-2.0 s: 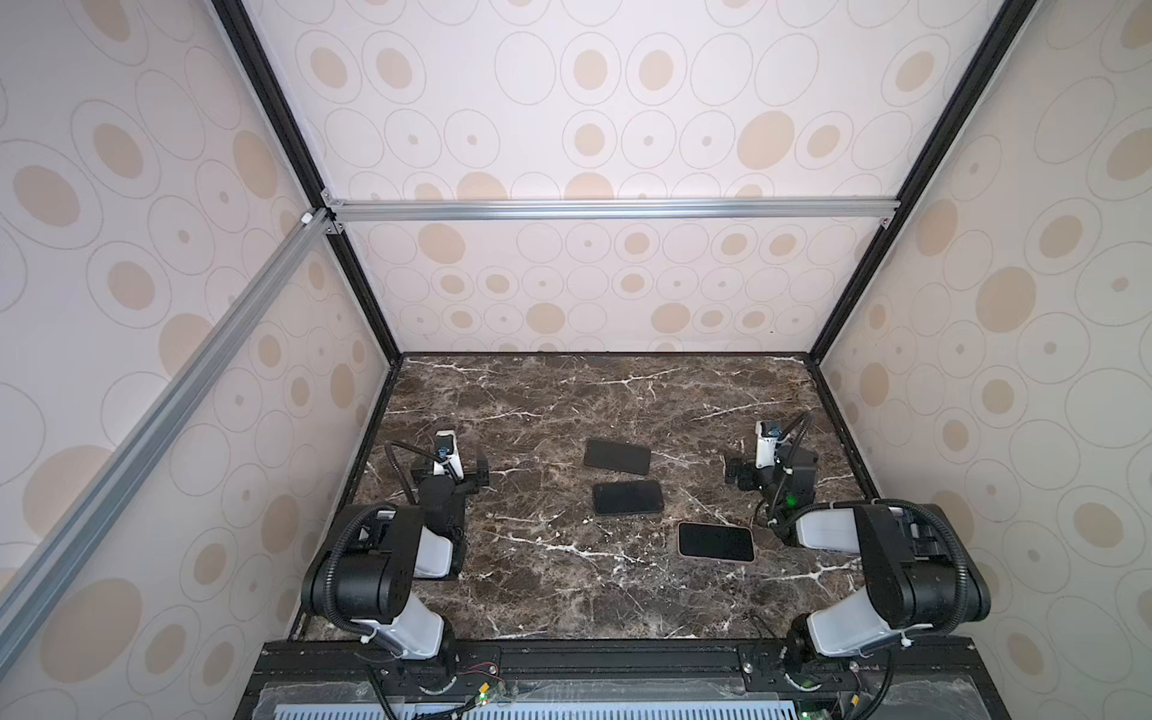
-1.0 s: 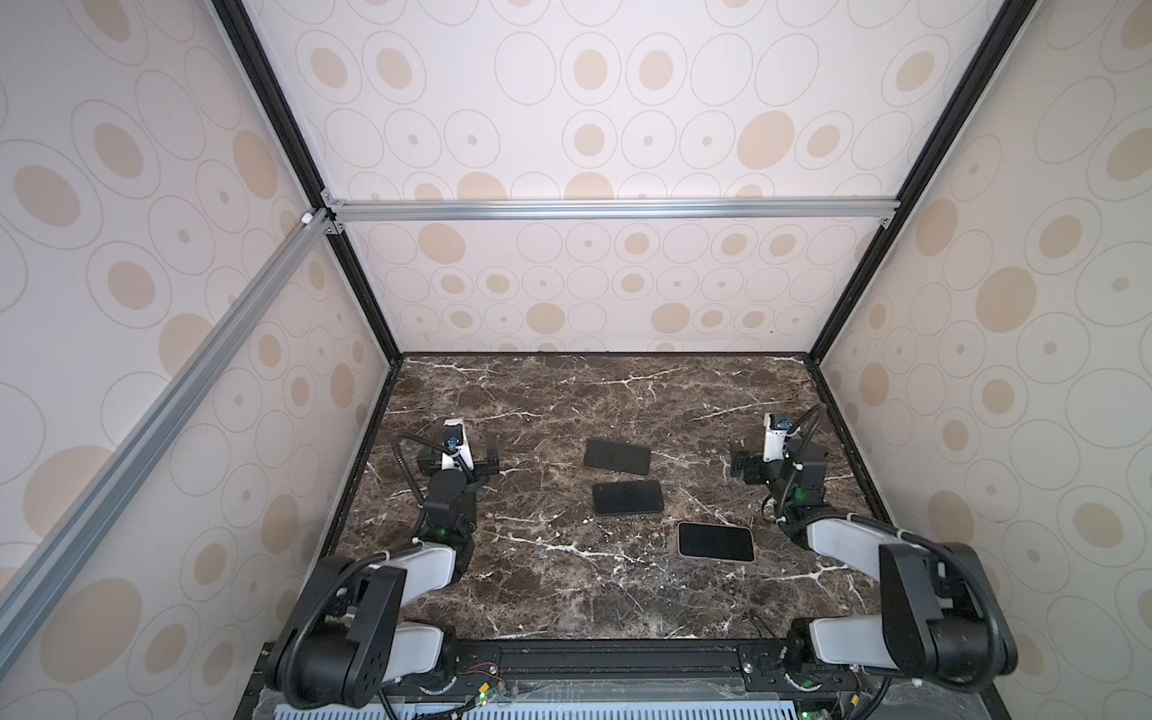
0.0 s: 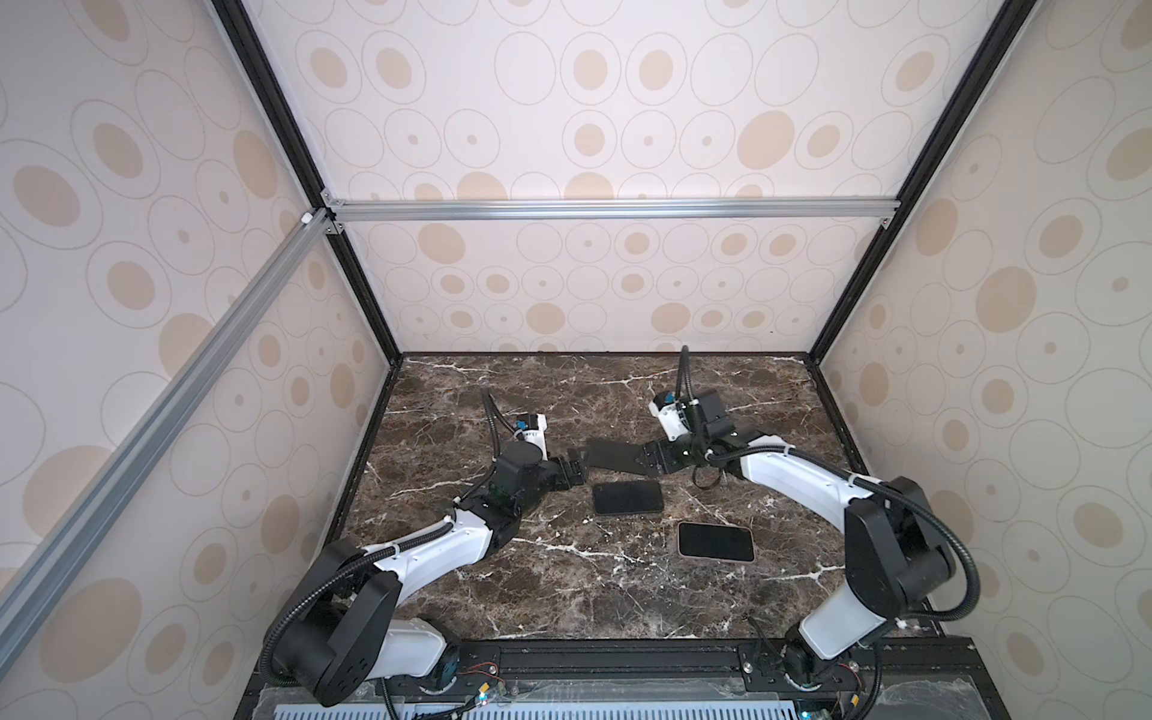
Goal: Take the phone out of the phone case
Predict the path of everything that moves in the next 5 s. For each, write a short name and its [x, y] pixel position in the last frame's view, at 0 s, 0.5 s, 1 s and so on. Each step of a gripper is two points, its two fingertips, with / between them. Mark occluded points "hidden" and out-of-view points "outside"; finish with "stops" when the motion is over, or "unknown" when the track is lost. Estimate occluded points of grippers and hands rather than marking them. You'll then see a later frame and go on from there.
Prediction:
phone in black case: [617, 455] [617, 455] [617, 455] [619, 455] [623, 451] [626, 447] [625, 450] [625, 447] [628, 441] stops
robot's left gripper: [556, 456]/[591, 448] [543, 464]/[575, 452] [524, 462]/[555, 448] [523, 465]/[554, 450] [544, 466]/[574, 453] [561, 465]/[592, 455] [563, 463]/[593, 452] [564, 461]/[593, 449] [571, 455]/[599, 440] [602, 448]/[622, 433] [621, 442]/[632, 432]
robot's right gripper: [637, 458]/[671, 445] [614, 471]/[641, 447] [606, 469]/[630, 442] [606, 469]/[629, 442] [610, 458]/[636, 436] [625, 469]/[652, 450] [629, 475]/[653, 453] [629, 471]/[650, 452] [628, 465]/[650, 452] [629, 452]/[650, 450] [626, 450]/[646, 450]

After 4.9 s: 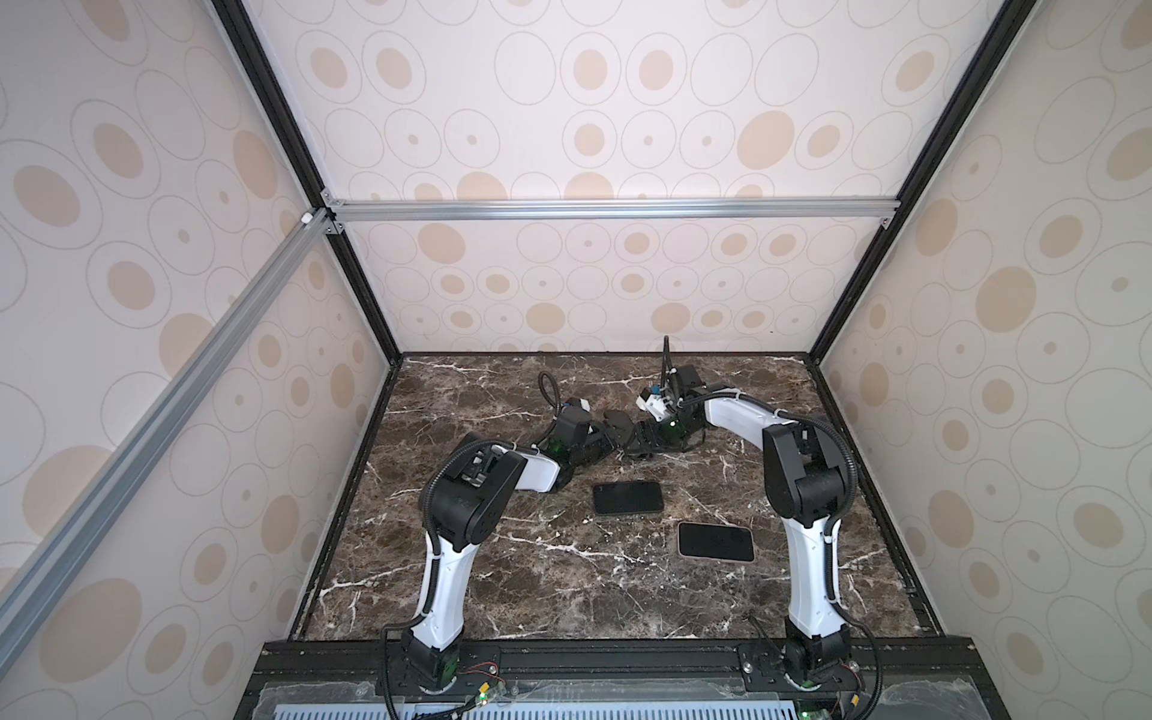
phone in black case: [630, 436] [630, 436] [629, 430] [635, 394] [635, 378] [641, 386] [643, 387] [645, 391] [649, 388] [661, 369] [661, 370]
robot's left gripper: [618, 443]/[631, 431] [627, 440]/[632, 435] [632, 436]/[633, 434] [637, 399]/[639, 398] [631, 384]/[633, 384] [635, 391]/[636, 392] [634, 397]/[634, 399] [637, 402]/[637, 403] stops
robot's right gripper: [626, 450]/[647, 451] [625, 449]/[645, 450] [628, 450]/[653, 450] [663, 411]/[697, 407] [665, 404]/[681, 397] [659, 369]/[659, 362] [663, 365]/[660, 358] [658, 369]/[655, 365] [657, 362]/[656, 360] [677, 343]/[676, 342] [677, 341]/[677, 339]

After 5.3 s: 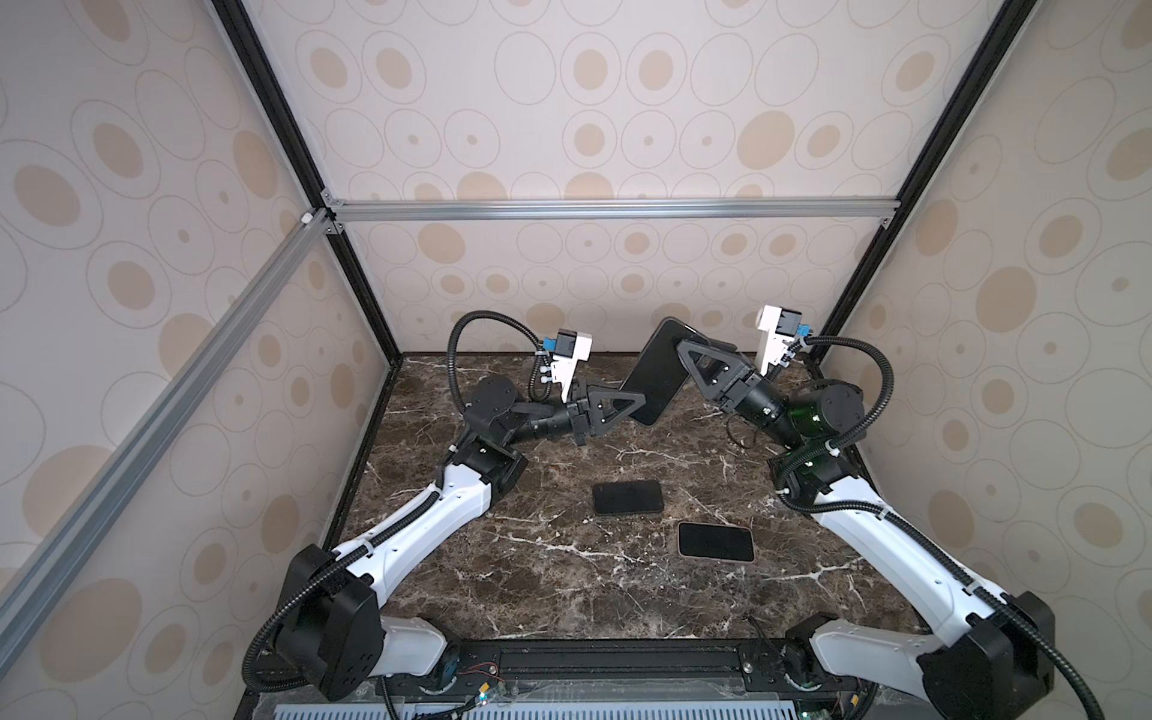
phone in black case: [661, 371] [657, 383] [653, 395] [648, 410] [643, 425] stops
robot's left gripper: [645, 403]/[645, 405] [641, 386]/[643, 388] [634, 419]/[636, 422] [629, 435]/[630, 438] stops
robot's right gripper: [680, 345]/[679, 338] [706, 359]/[725, 347] [696, 384]/[703, 365] [697, 404]/[696, 380] [685, 414]/[681, 391] [672, 412]/[667, 397] [671, 410]/[666, 395] [670, 413]/[666, 400] stops

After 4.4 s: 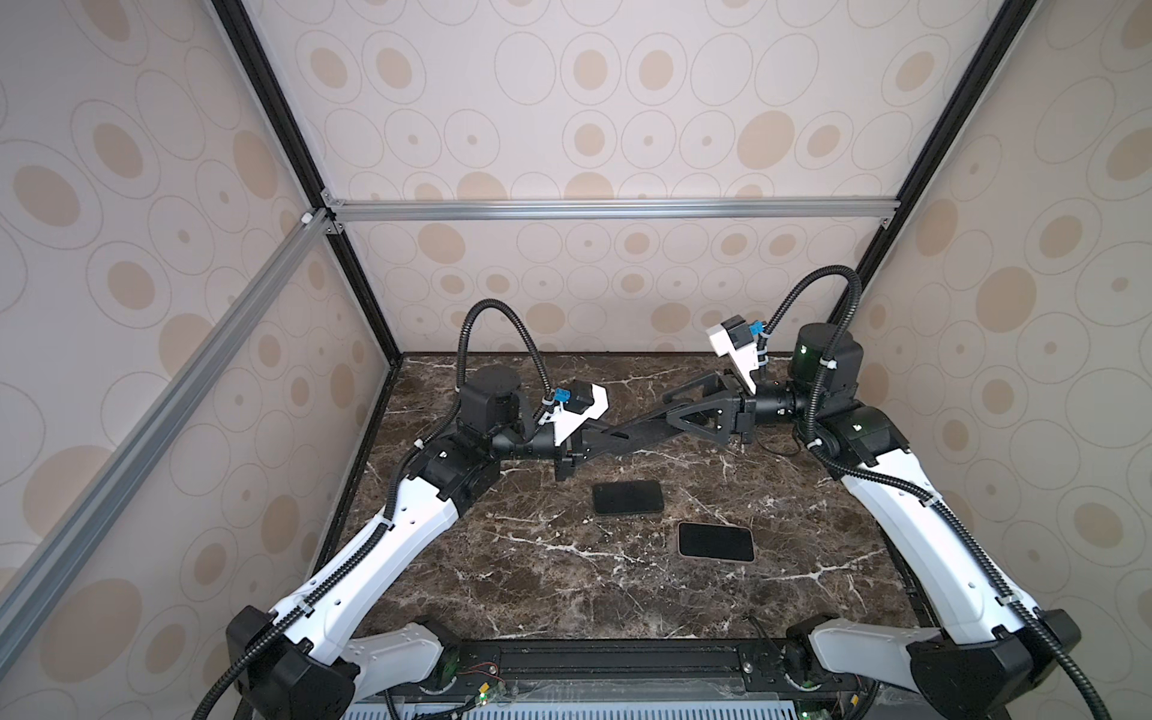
phone in black case: [644, 428] [644, 427] [644, 425] [644, 424] [645, 406] [643, 364] [645, 358] [645, 366] [642, 377] stops
robot's left gripper: [628, 444]/[629, 448] [628, 442]/[628, 447] [627, 441]/[628, 445] [625, 439]/[626, 443] [623, 440]/[624, 444] [623, 395]/[624, 398] [626, 397]/[626, 400] [626, 401]/[627, 404] [622, 393]/[623, 399] stops
robot's right gripper: [669, 415]/[664, 399] [663, 413]/[657, 400] [662, 407]/[656, 397] [659, 397]/[654, 390] [688, 371]/[696, 358] [683, 392]/[695, 373] [648, 398]/[646, 375] [640, 389]/[639, 384] [639, 402]/[638, 399] [637, 419]/[635, 403] [628, 423]/[626, 411]

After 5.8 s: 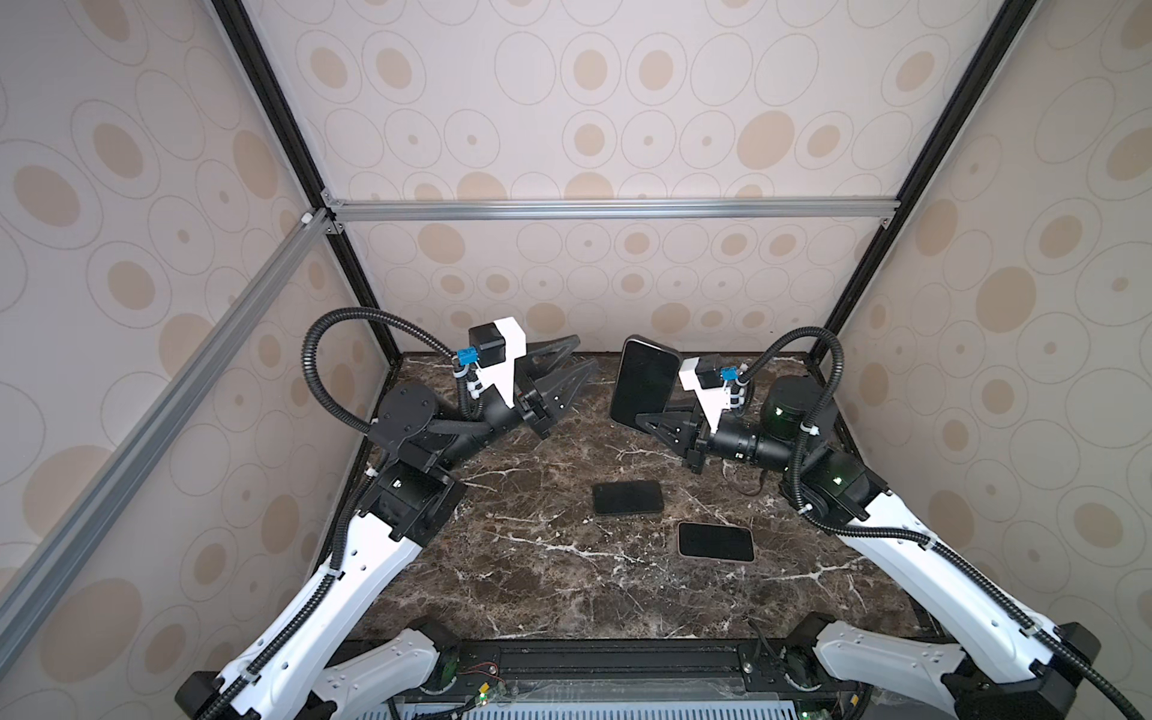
phone in black case: [644, 383] [639, 396] stops
robot's left gripper: [585, 349]/[598, 368] [613, 367]/[626, 387] [618, 370]/[626, 383] [626, 375]/[635, 391] [615, 368]/[627, 384] [613, 364]/[624, 379] [614, 366]/[624, 379] [619, 369]/[628, 380] [624, 373]/[632, 387] [629, 382]/[637, 399] [618, 385]/[641, 427]
robot's right gripper: [638, 417]/[640, 413] [635, 426]/[637, 422] [633, 429]/[635, 425] [632, 433]/[634, 430] [639, 427]/[641, 423] [636, 431]/[638, 427] [635, 432]/[637, 429] [634, 434]/[636, 430] [635, 437]/[637, 434] [640, 445]/[642, 441] [637, 436]/[638, 432]

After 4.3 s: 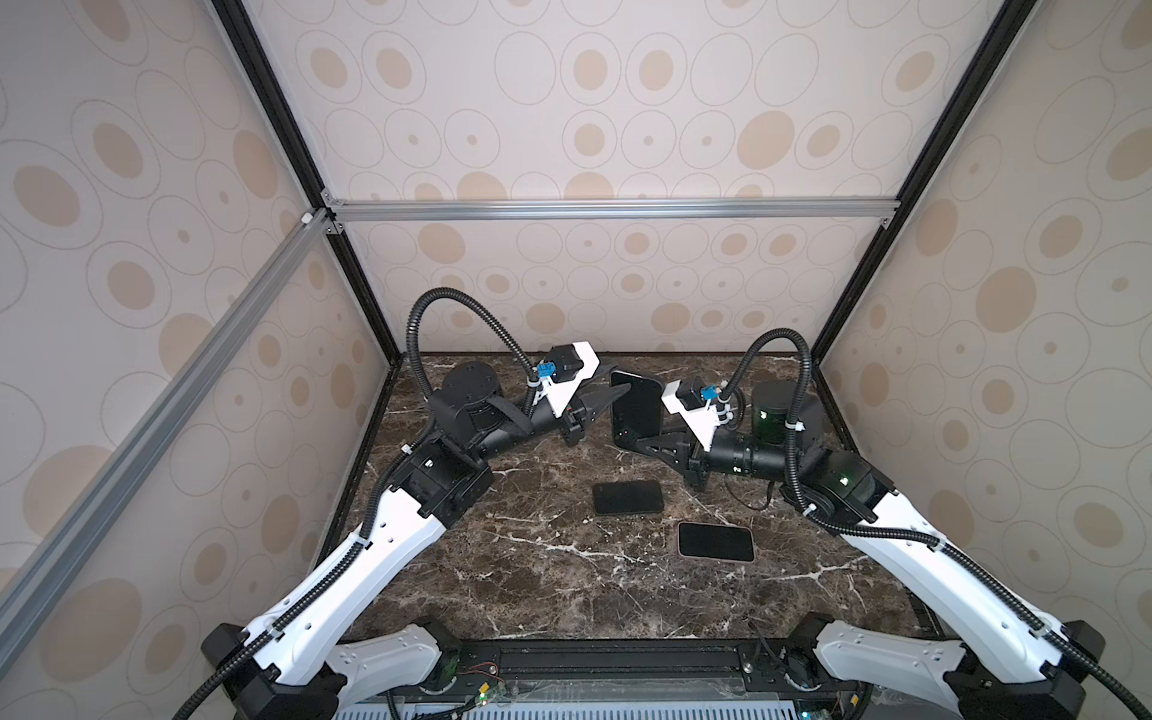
phone in black case: [639, 410] [642, 405] [644, 400] [635, 403] [634, 404] [633, 406] [633, 406] [634, 406] [635, 411] [639, 417] [633, 433]
robot's left gripper: [627, 378]/[636, 395] [630, 387]/[643, 418] [586, 362]/[617, 398] [596, 368]/[608, 383] [607, 376]/[616, 387] [607, 376]/[616, 387] [612, 373]/[620, 385] [615, 377]/[624, 390] [620, 380]/[629, 395] [623, 387]/[632, 405] [632, 402]/[637, 420]

